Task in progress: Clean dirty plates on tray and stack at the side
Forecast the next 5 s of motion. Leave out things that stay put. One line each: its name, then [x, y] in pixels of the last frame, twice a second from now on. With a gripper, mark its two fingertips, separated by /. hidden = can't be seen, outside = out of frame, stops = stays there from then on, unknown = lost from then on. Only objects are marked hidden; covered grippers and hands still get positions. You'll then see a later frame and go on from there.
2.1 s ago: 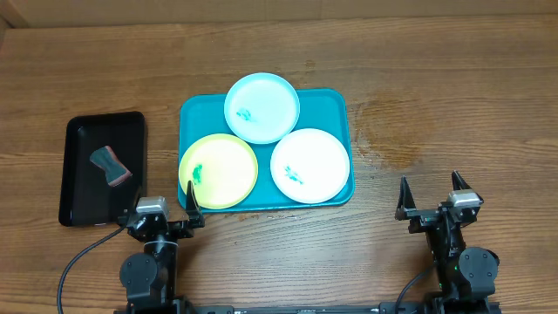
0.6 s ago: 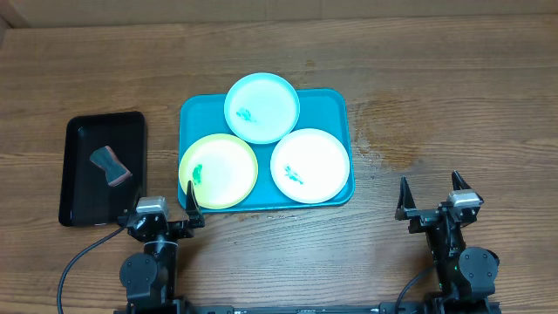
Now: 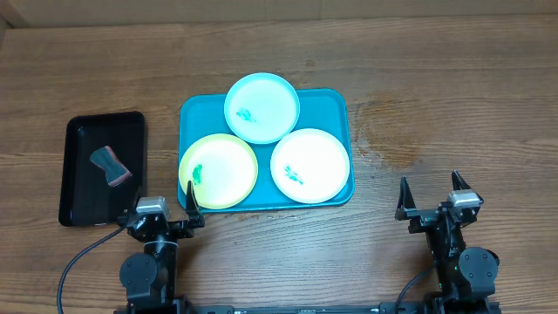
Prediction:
robot's left gripper: [144, 187]/[189, 183] [177, 182]/[214, 187] [171, 173]/[209, 198] [114, 159]/[172, 157] [58, 166]/[114, 137] [45, 177]/[89, 143] [72, 188]/[100, 158] [101, 184]/[123, 160] [110, 179]/[124, 166] [100, 174]/[126, 147] [102, 157]/[108, 152]

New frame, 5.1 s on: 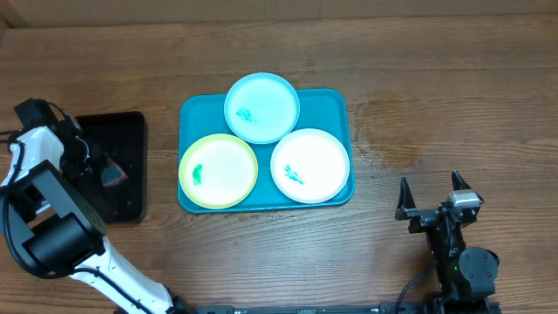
green and pink sponge: [107, 166] [108, 168] [102, 166] [82, 142] [89, 146] [134, 154] [190, 162] [223, 167] stops
robot's left gripper: [104, 157]/[105, 156] [96, 178]/[117, 160] [108, 174]/[108, 174] [87, 141]/[87, 141] [102, 161]/[103, 160] [146, 133]/[146, 133] [234, 158]/[234, 158] [214, 166]/[243, 157] [162, 123]/[204, 106] [164, 134]/[206, 117] [165, 136]/[206, 119]
robot's right gripper: [399, 178]/[448, 170] [399, 178]/[448, 170] [399, 178]/[448, 170] [399, 178]/[448, 170] [399, 178]/[448, 170] [399, 178]/[448, 170] [399, 178]/[448, 170] [400, 178]/[448, 170] [401, 177]/[450, 170] [385, 226]/[432, 182] [387, 154]/[431, 125]

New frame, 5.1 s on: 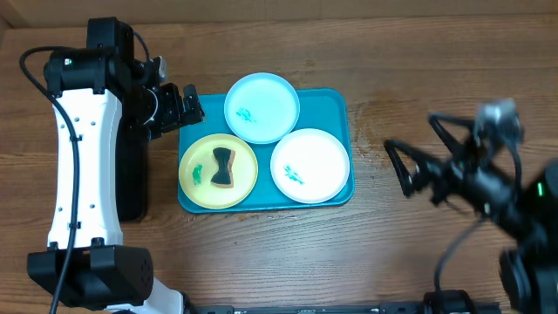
robot's left gripper: [164, 136]/[206, 119] [165, 136]/[206, 120] [165, 136]/[205, 120] [173, 131]/[205, 119] [176, 131]/[204, 121] [194, 139]/[217, 132] [203, 152]/[223, 147] [209, 162]/[226, 158] [212, 161]/[230, 157] [218, 167]/[231, 165] [212, 162]/[227, 159]
robot's right gripper: [377, 139]/[416, 107] [281, 130]/[316, 115] [245, 145]/[265, 138] [239, 163]/[256, 156] [243, 163]/[259, 158] [252, 166]/[260, 164] [254, 168]/[258, 167] [252, 169]/[255, 169] stops

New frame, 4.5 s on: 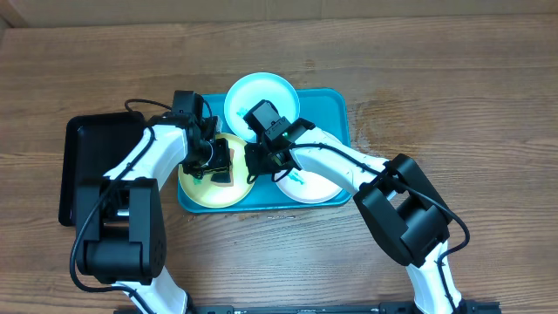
robot's left gripper: [218, 167]/[231, 165] [212, 162]/[227, 159] [214, 162]/[228, 159] [214, 166]/[228, 163] [216, 166]/[229, 163] [218, 165]/[230, 162] [220, 165]/[233, 162] [220, 169]/[232, 166] [219, 165]/[231, 163] [220, 171]/[231, 168] [214, 173]/[215, 173]

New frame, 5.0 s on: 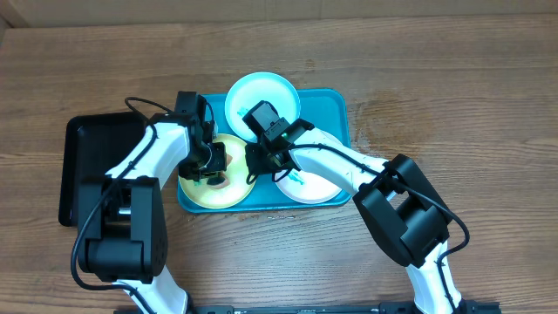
green and pink sponge: [217, 170] [193, 173] [209, 159] [199, 163] [206, 159] [219, 160] [214, 167] [218, 154] [220, 173] [204, 172] [187, 171]
robot's left gripper: [214, 173]/[215, 173] [184, 175]/[184, 175] [213, 158]/[214, 158] [217, 182]/[217, 182] [201, 154]/[201, 154] [230, 165]/[230, 165] [202, 163]/[202, 163] [227, 152]/[227, 152] [213, 174]/[213, 174] [221, 151]/[221, 151] [220, 179]/[220, 179]

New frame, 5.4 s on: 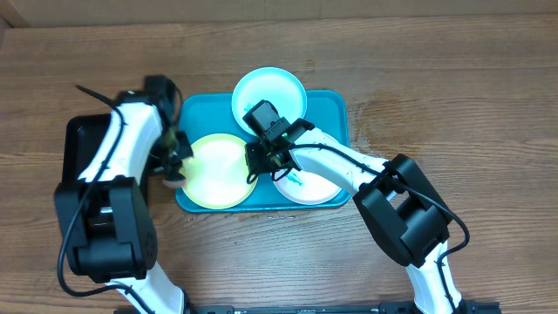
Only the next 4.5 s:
green and pink sponge: [174, 171] [143, 163] [112, 155] [113, 154] [130, 142] [154, 140] [174, 147] [189, 151] [198, 157] [203, 161]
yellow plate: [219, 171] [222, 141] [226, 112] [224, 128] [222, 146] [226, 155] [232, 160] [227, 163] stops
robot's left gripper: [174, 170]/[175, 170] [125, 144]/[126, 144] [109, 153]/[109, 152] [109, 153]/[109, 152] [125, 143]/[126, 142] [167, 141]/[168, 141] [173, 150]/[174, 150] [186, 150]/[186, 150] [202, 161]/[202, 161] [201, 162]/[201, 162]
robot's right gripper: [254, 165]/[254, 165] [249, 149]/[249, 149] [249, 110]/[250, 110] [244, 111]/[244, 111] [256, 132]/[256, 132] [258, 153]/[258, 153] [266, 147]/[266, 146] [261, 154]/[261, 154] stops

